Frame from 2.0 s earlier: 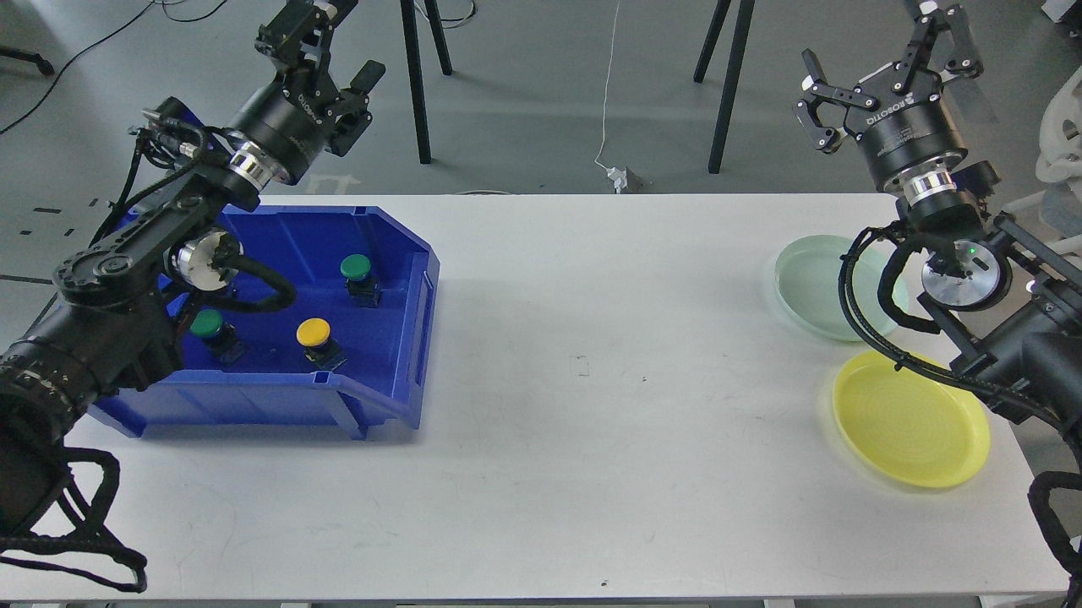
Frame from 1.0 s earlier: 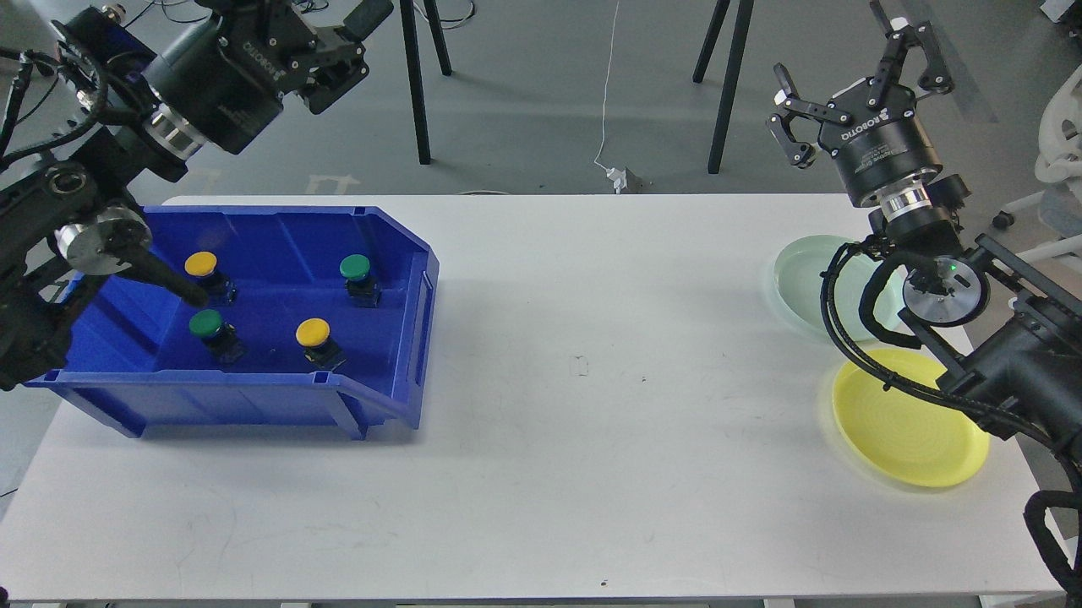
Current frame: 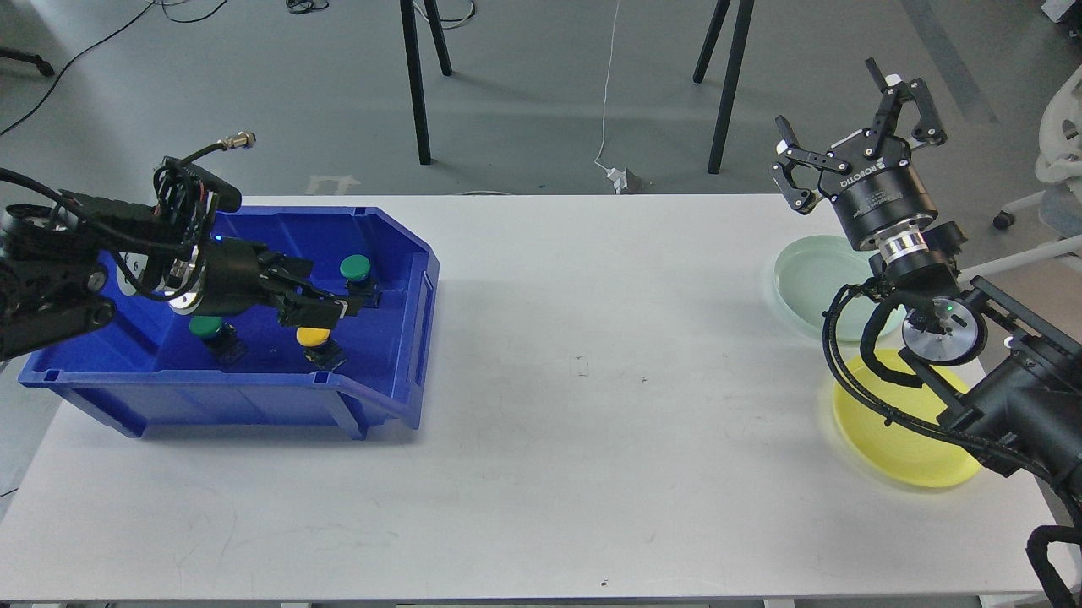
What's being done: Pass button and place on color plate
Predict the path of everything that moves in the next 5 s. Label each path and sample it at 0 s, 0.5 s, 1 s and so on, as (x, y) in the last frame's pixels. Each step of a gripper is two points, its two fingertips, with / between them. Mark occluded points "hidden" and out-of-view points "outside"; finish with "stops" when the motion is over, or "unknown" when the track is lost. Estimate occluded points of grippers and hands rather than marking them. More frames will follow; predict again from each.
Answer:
yellow push button: (320, 345) (320, 345) (320, 345) (320, 345) (320, 345) (320, 343) (318, 334) (326, 245) (428, 171) (547, 108) (573, 140)
robot's left gripper: (350, 304)/(304, 274) (362, 331)/(317, 301) (348, 333)/(304, 306) (347, 336)/(313, 315) (341, 334)/(311, 315) (327, 337)/(300, 321) (320, 330)/(312, 325) (319, 227)/(310, 223) (392, 59)/(385, 64) (542, 115)/(539, 125) (552, 142)/(550, 153)
robot's right gripper: (868, 63)/(785, 115) (870, 71)/(788, 122) (868, 78)/(786, 128) (868, 80)/(787, 130) (868, 83)/(787, 133) (868, 84)/(787, 133) (867, 89)/(787, 138) (868, 89)/(787, 138) (695, 51)/(637, 128) (690, 101)/(642, 173) (657, 133)/(631, 189)

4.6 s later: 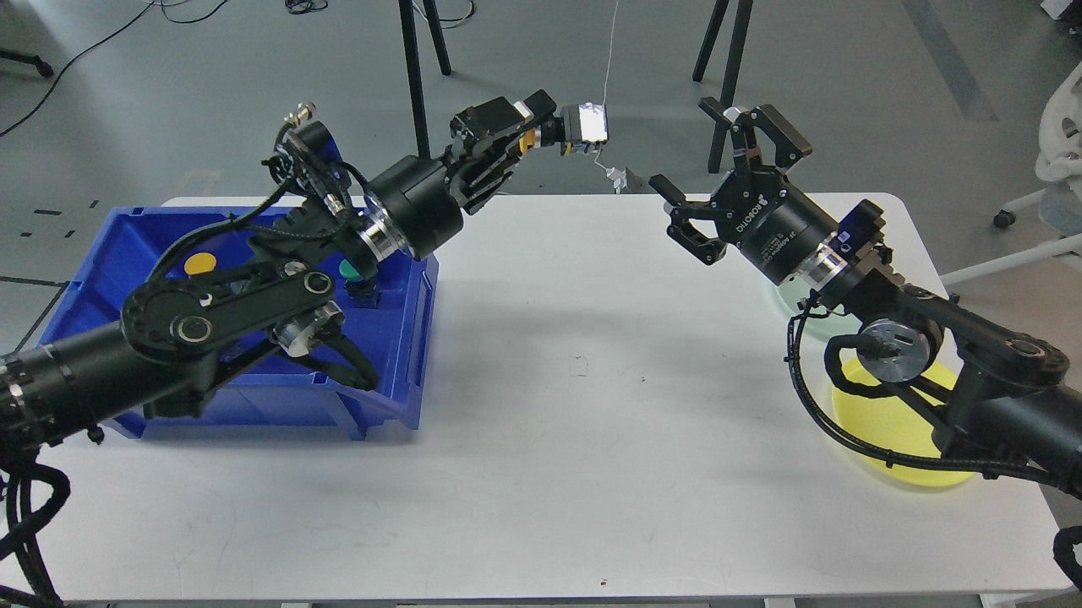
yellow push button: (568, 130) (575, 143) (582, 155) (582, 155) (581, 156) (580, 158) (621, 167) (824, 221) (898, 359) (901, 394) (909, 404)
yellow plate: (911, 417) (911, 417) (911, 417) (911, 417) (911, 417) (911, 417) (911, 417) (911, 417) (912, 420) (914, 435) (916, 446)
robot's left gripper: (549, 138)/(548, 148) (556, 146)/(554, 157) (559, 149)/(557, 159) (557, 146)/(555, 157) (557, 143)/(555, 156) (554, 137)/(547, 172) (552, 133)/(544, 178) stops
robot's right gripper: (720, 108)/(674, 176) (645, 120)/(617, 177) (607, 115)/(584, 170) (593, 120)/(575, 163) (582, 133)/(575, 149) (576, 147)/(576, 148) (595, 149)/(595, 149) (869, 255)/(869, 255) (908, 356)/(907, 356) (917, 387)/(906, 400) (927, 395)/(915, 405)

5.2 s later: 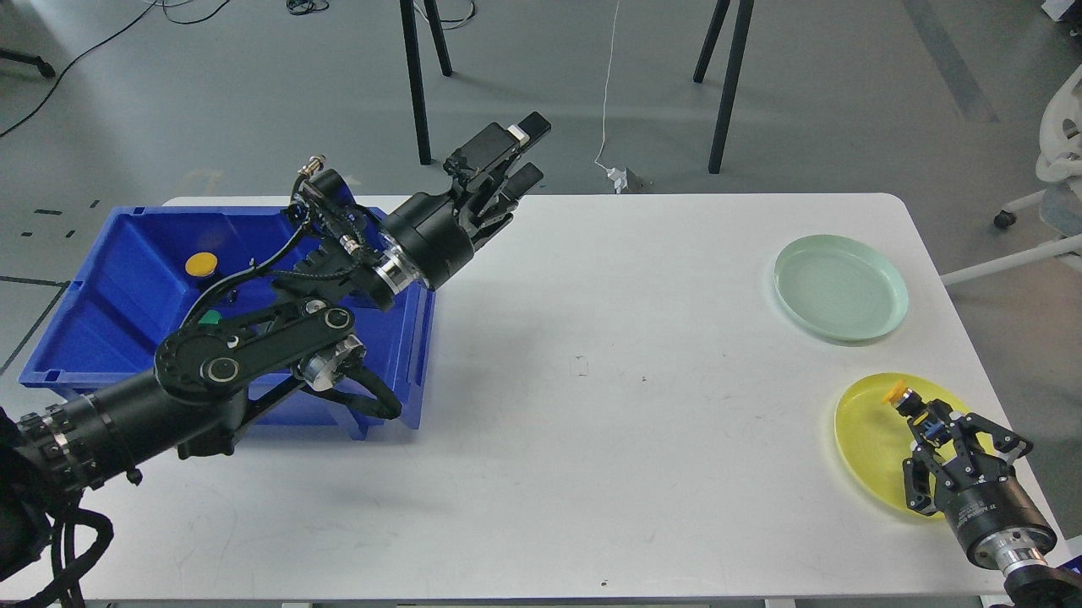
yellow push button: (918, 415) (952, 424) stops
robot's left gripper: (541, 135)/(537, 183) (540, 134)/(536, 182) (325, 40)/(334, 96) (195, 238)/(145, 237) (201, 308)/(148, 302) (236, 313)/(185, 307) (249, 319)/(198, 314) (247, 323)/(202, 318) (240, 320)/(194, 315) (237, 312)/(191, 307) (230, 314)/(183, 309)
robot's right gripper: (942, 400)/(913, 421) (954, 390)/(902, 426) (950, 210)/(870, 252) (919, 196)/(838, 238) (920, 210)/(841, 251) (923, 216)/(844, 257) stops

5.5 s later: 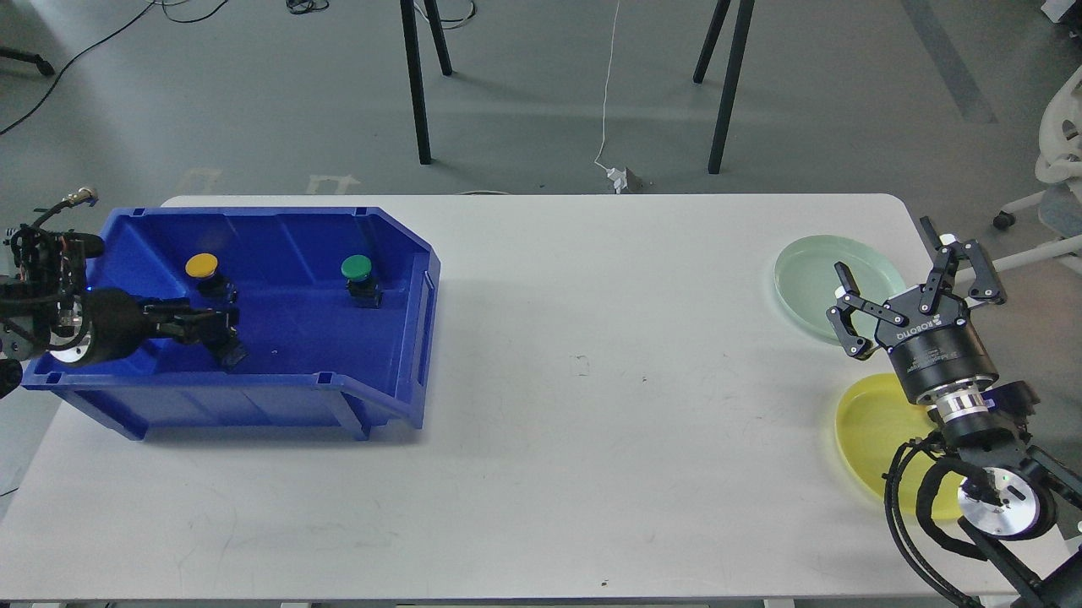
green push button: (220, 338) (220, 338) (220, 338) (220, 338) (220, 338) (224, 317) (289, 218) (528, 171) (574, 185) (590, 198) (588, 196)
robot's left gripper: (228, 318)/(182, 313) (222, 323)/(178, 318) (223, 325)/(184, 321) (217, 328)/(192, 325) (210, 327)/(201, 326) (210, 315)/(201, 314) (262, 198)/(255, 199) (506, 147)/(504, 153) (564, 193)/(562, 200) stops
robot's right gripper: (924, 220)/(845, 260) (924, 224)/(845, 264) (925, 225)/(846, 265) (925, 225)/(846, 265) (925, 227)/(846, 267) (925, 227)/(846, 267) (931, 217)/(851, 258) (881, 172)/(813, 224) (736, 141)/(715, 188) (624, 187)/(622, 224) (592, 184)/(589, 216)

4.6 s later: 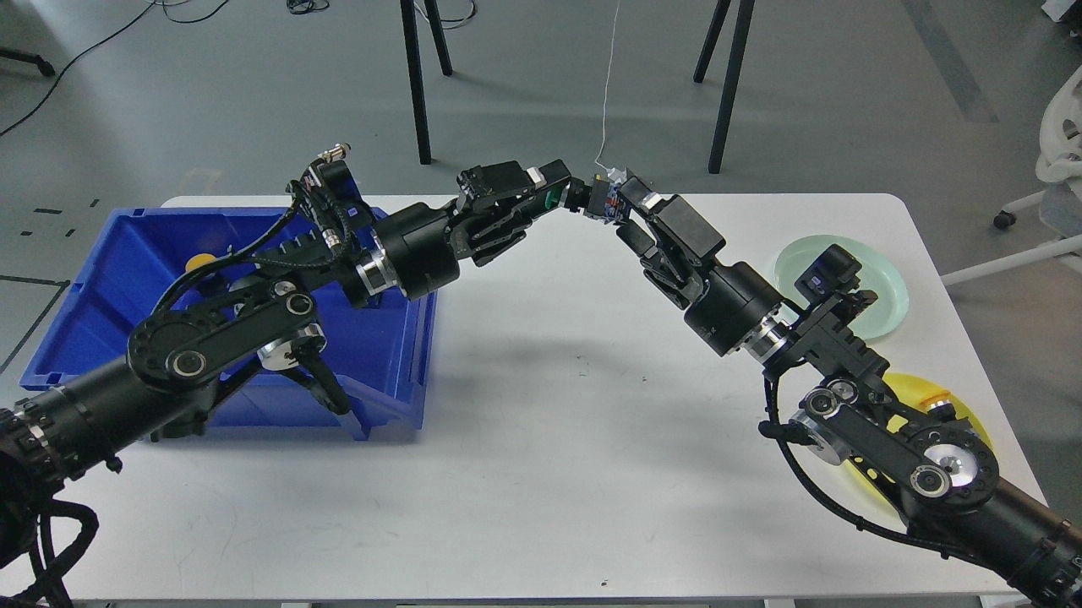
green push button: (590, 198) (588, 196) (587, 196) (587, 195) (597, 190) (716, 201) (861, 240) (872, 266) (861, 269) (855, 273) (851, 274)
robot's left gripper: (562, 189)/(560, 197) (561, 188)/(559, 196) (557, 188)/(556, 196) (557, 189)/(555, 198) (537, 159)/(536, 207) (534, 157)/(533, 205) stops
robot's right gripper: (620, 186)/(618, 223) (591, 184)/(589, 216) (599, 181)/(597, 206) (592, 191)/(592, 192) (596, 194)/(596, 194) (758, 164)/(758, 164) (901, 256)/(901, 257) (883, 263)/(879, 277) (867, 261)/(863, 280) stops

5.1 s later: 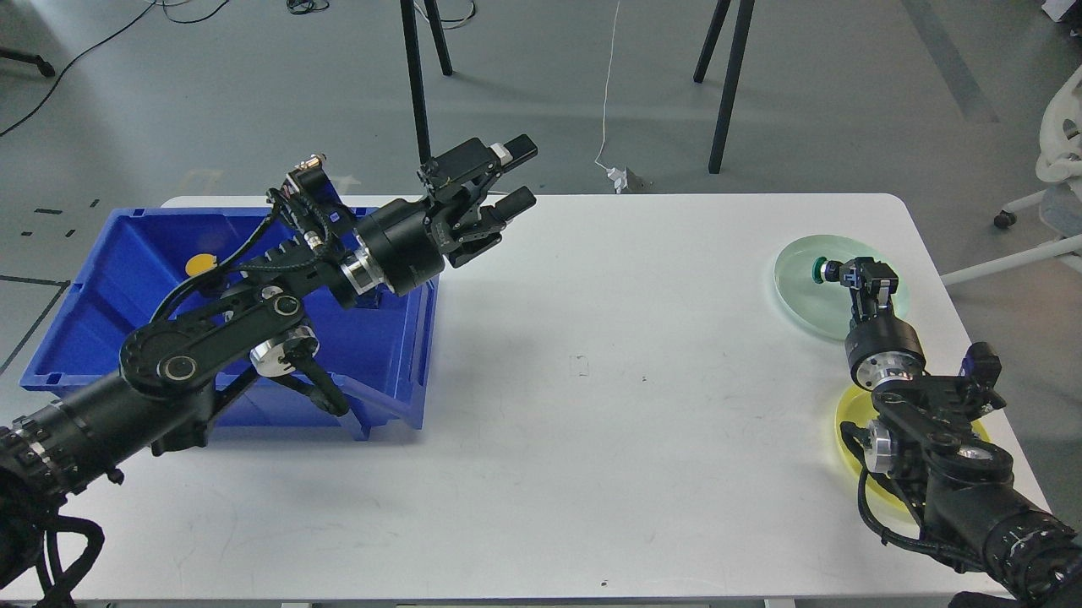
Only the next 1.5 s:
robot's left gripper: (529, 156)/(530, 206) (529, 156)/(530, 206) (430, 92)/(453, 154) unknown
robot's right gripper: (862, 259)/(856, 283) (865, 257)/(858, 287) (833, 106)/(788, 158) unknown

